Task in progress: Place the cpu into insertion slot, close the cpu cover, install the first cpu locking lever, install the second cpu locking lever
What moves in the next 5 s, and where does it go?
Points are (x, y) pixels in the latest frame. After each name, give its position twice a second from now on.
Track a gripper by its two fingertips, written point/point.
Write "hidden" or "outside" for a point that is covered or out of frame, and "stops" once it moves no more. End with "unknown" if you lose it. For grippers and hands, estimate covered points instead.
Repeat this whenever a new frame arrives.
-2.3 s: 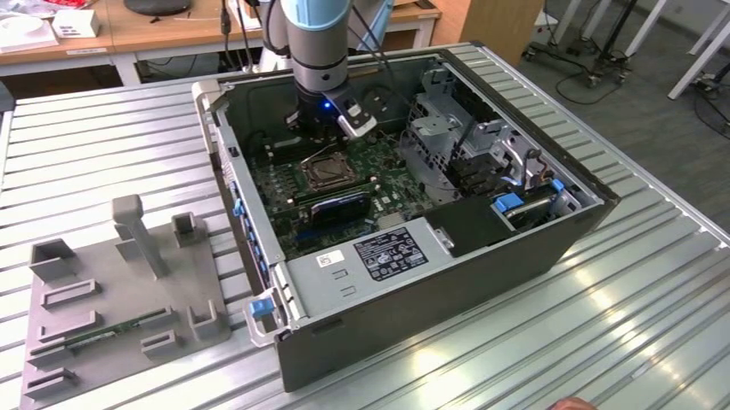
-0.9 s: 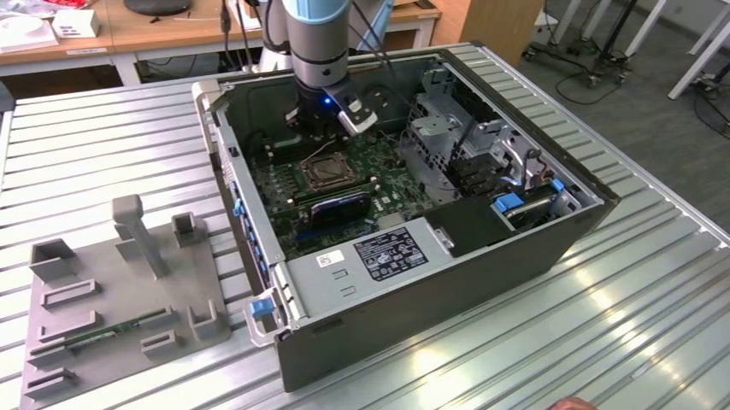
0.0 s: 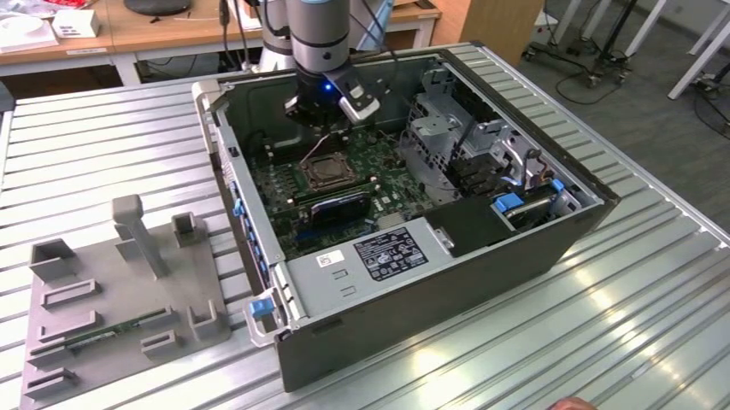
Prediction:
gripper: (327, 137)/(327, 137) (327, 131)/(327, 131) (327, 125)/(327, 125) (327, 122)/(327, 122) (323, 123)/(323, 123) (323, 127)/(323, 128) (321, 132)/(321, 132) (318, 137)/(318, 137) stops

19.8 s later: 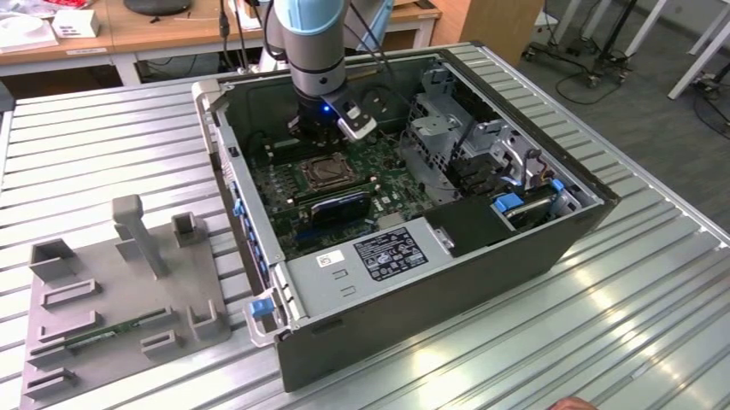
gripper: (330, 152)/(329, 152) (330, 150)/(329, 150) (330, 146)/(330, 146) (330, 140)/(330, 140) (331, 133)/(330, 133) (331, 132)/(330, 133) (331, 133)/(330, 133) (329, 142)/(328, 142) (325, 150)/(324, 150) stops

